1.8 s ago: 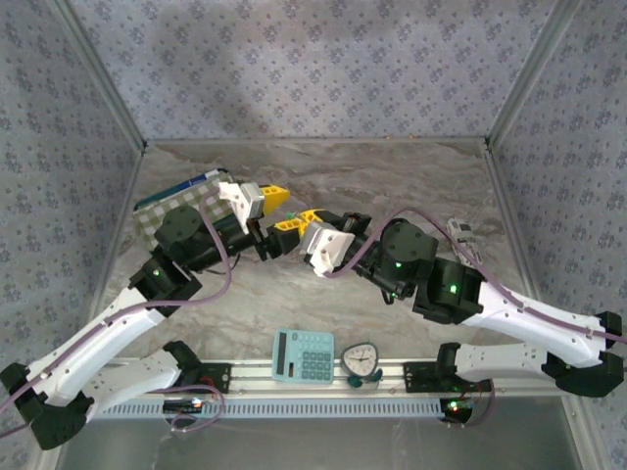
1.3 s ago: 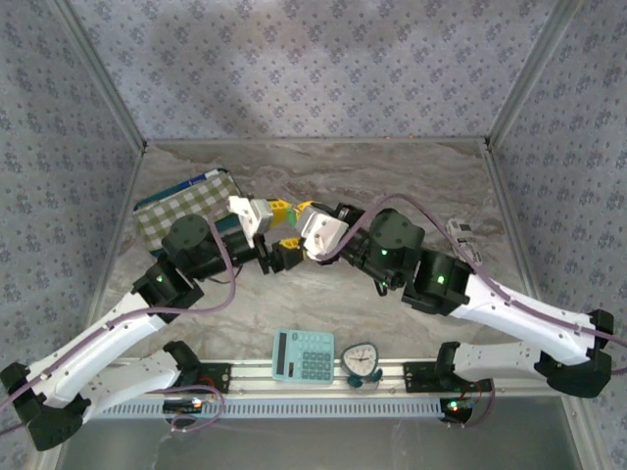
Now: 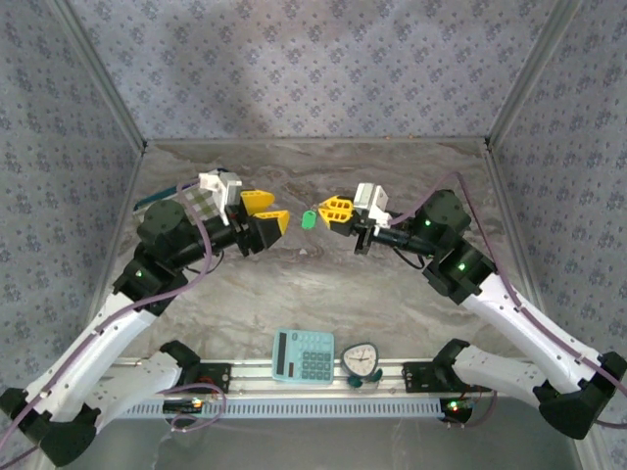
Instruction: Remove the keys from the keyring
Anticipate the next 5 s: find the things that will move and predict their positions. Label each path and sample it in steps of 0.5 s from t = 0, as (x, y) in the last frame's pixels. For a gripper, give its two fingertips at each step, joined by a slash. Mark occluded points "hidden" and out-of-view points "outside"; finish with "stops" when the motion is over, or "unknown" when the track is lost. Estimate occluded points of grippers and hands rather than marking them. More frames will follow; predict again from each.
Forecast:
robot's left gripper: (274, 198)/(288, 213) (288, 199)/(295, 220) (306, 202)/(303, 219) (310, 206)/(304, 221) (311, 208)/(305, 221) (310, 209)/(305, 220) (309, 209)/(303, 220) (309, 209)/(305, 218) (308, 210)/(306, 215) (308, 209)/(306, 214) (303, 204)/(301, 219)

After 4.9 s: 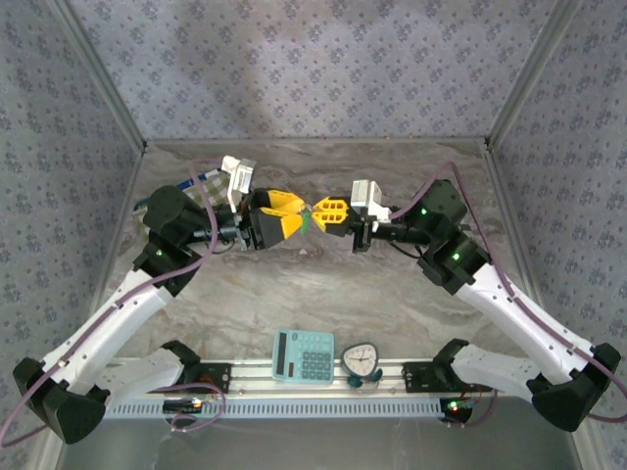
robot's left gripper: (304, 205)/(301, 219) (302, 199)/(302, 215) (306, 201)/(305, 211) (306, 206)/(306, 207) (300, 200)/(300, 200) (287, 185)/(288, 193) (293, 191)/(295, 201) (305, 199)/(306, 209) (305, 202)/(305, 203) (298, 197)/(298, 198) (290, 187)/(292, 195)

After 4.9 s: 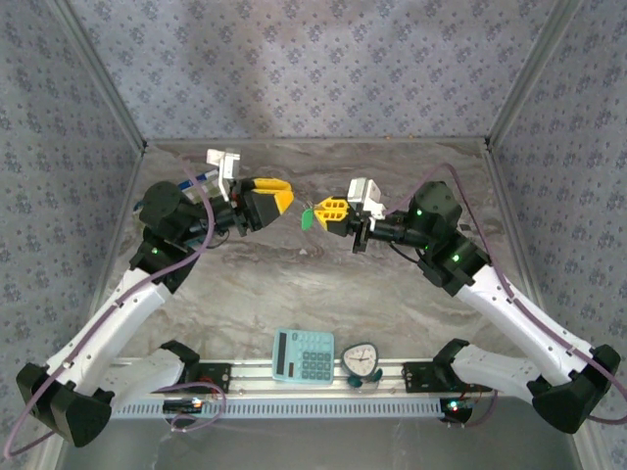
robot's left gripper: (290, 187)/(292, 194) (293, 189)/(295, 199) (304, 196)/(305, 206) (304, 200)/(305, 204) (303, 199)/(303, 199) (298, 192)/(299, 197) (298, 192)/(300, 202) (305, 198)/(306, 204) (305, 201)/(305, 201) (299, 195)/(299, 196) (294, 189)/(296, 196)

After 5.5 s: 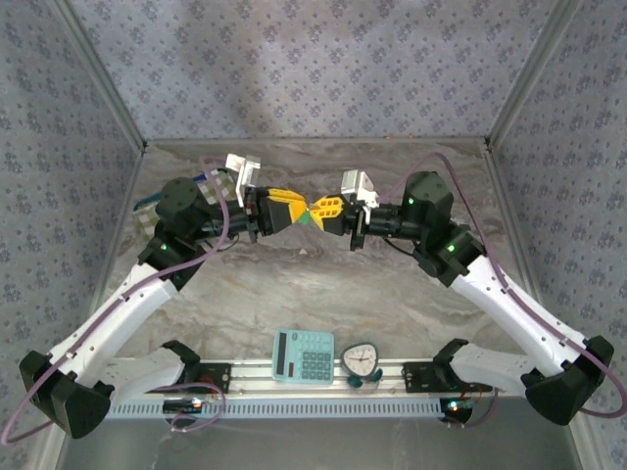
keyring with green tag: (305, 214) (304, 217) (304, 223) (300, 234) (298, 230) (303, 222) (304, 221) (303, 220) (308, 219) (301, 210) (288, 211)
robot's left gripper: (304, 201)/(305, 205) (304, 201)/(304, 201) (297, 199)/(297, 200) (287, 185)/(287, 185) (291, 191)/(293, 200) (309, 204)/(308, 214) (310, 207)/(309, 213) (311, 207)/(310, 209) (310, 206)/(310, 207) (295, 192)/(295, 192) (284, 195)/(284, 195)
robot's right gripper: (311, 212)/(311, 212) (312, 211)/(312, 211) (308, 219)/(308, 218) (303, 238)/(303, 238) (312, 224)/(312, 224) (311, 215)/(311, 214) (312, 213)/(312, 212) (314, 211)/(314, 210) (317, 208)/(317, 208) (320, 216)/(320, 215) (333, 221)/(333, 220)

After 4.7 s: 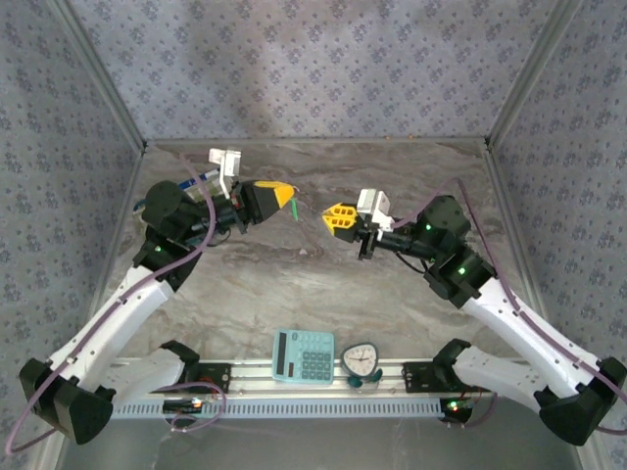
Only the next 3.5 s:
keyring with green tag: (295, 204) (282, 221) (271, 251) (268, 258) stops
robot's left gripper: (292, 189)/(292, 189) (279, 210)/(279, 210) (272, 243)/(272, 243) (256, 236)/(273, 233) (239, 241)/(257, 238) (215, 238)/(249, 232) (162, 244)/(196, 235) (169, 229)/(203, 223)
robot's right gripper: (324, 217)/(324, 216) (342, 224)/(342, 224) (364, 232)/(364, 232) (364, 236)/(364, 236) (351, 243)/(357, 242) (369, 219)/(402, 219) (426, 239)/(462, 243) (420, 229)/(454, 230)

